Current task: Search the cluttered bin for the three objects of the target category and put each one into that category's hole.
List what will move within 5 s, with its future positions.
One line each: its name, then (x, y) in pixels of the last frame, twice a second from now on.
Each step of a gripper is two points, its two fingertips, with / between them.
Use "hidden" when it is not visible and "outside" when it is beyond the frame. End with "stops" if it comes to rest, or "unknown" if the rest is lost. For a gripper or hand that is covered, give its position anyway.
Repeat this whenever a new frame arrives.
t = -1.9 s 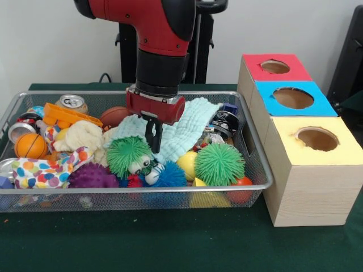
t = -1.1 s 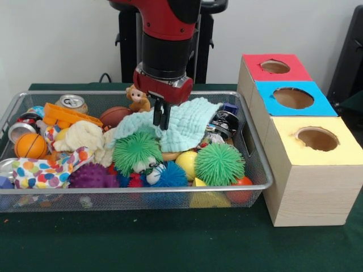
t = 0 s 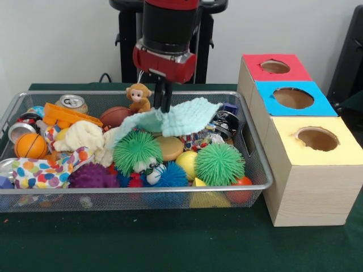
mint green cloth: (170, 120) (168, 100) (166, 92) (160, 86) (155, 78) (152, 69) (149, 62) (142, 58) (131, 54) (115, 56) (87, 54)
gripper: (158, 109)/(158, 109) (158, 64)/(158, 64) (150, 36)/(150, 36) (145, 27)/(145, 27) (146, 9)/(146, 9) (146, 2)/(146, 2) outside outside outside outside outside

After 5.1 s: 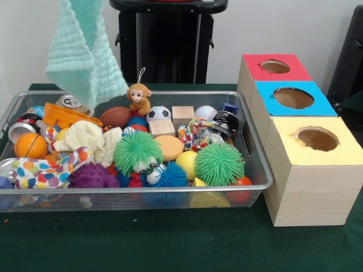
mint green cloth: (85, 53) (76, 66) (84, 94) (98, 107) (102, 110) (103, 111) (103, 112) (113, 107) (179, 99) (196, 96) (194, 94)
gripper: outside outside (68, 15)/(68, 15) (92, 34)/(92, 34) (101, 44)/(101, 44) (101, 45)/(101, 45) (102, 45)/(102, 45) (122, 41)/(122, 41) (196, 19)/(196, 19) (229, 20)/(229, 20) (214, 18)/(214, 18)

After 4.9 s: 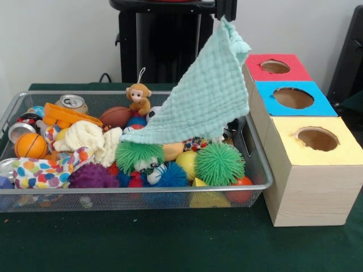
mint green cloth: (200, 95) (178, 94) (106, 97) (88, 101) (101, 102) (123, 112) (124, 118) (123, 118) (120, 118) (108, 115) (105, 115)
gripper: (220, 19)/(220, 19) (170, 18)/(170, 18) (78, 26)/(78, 26) (64, 34)/(64, 34) (79, 39)/(79, 39) (114, 57)/(114, 57) (119, 65)/(119, 65) (113, 65)/(113, 65) (104, 68)/(104, 68) (70, 69)/(70, 69) (65, 70)/(65, 70)

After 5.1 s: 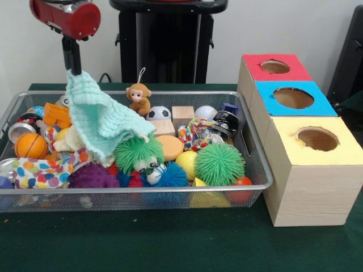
mint green cloth: (105, 116) (117, 120) (121, 121) (120, 119) (105, 113) (92, 112) (99, 114) (113, 116) (117, 117) (118, 117) (130, 115)
gripper: (69, 71)/(69, 71) (100, 72)/(100, 72) (114, 72)/(114, 72) (110, 67)/(110, 67) (68, 59)/(68, 59) (51, 57)/(51, 57) (67, 60)/(67, 60) (97, 63)/(97, 63) (108, 64)/(108, 64) (109, 66)/(109, 66) (137, 63)/(137, 63)

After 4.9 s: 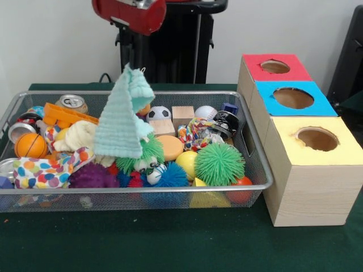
mint green cloth: (125, 117) (151, 109) (166, 108) (164, 114) (158, 119) (157, 120) (158, 123) (160, 126) stops
gripper: (129, 64)/(129, 64) (177, 59)/(177, 59) (196, 56)/(196, 56) (181, 74)/(181, 74) (171, 83)/(171, 83) (168, 83)/(168, 83) (165, 83)/(162, 81) (170, 90)/(150, 80) (147, 93)/(129, 84) (47, 105)/(37, 94) (60, 130)/(47, 120)

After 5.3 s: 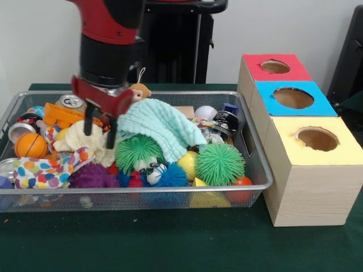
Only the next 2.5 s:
polka dot cloth: (50, 171) (50, 171) (37, 168) (30, 165) (41, 170) (47, 172)
gripper: (100, 144)/(83, 134) (118, 161)/(100, 152) (73, 147)/(58, 137) (41, 129)/(28, 119) (69, 161)/(55, 151) (81, 177)/(66, 168)

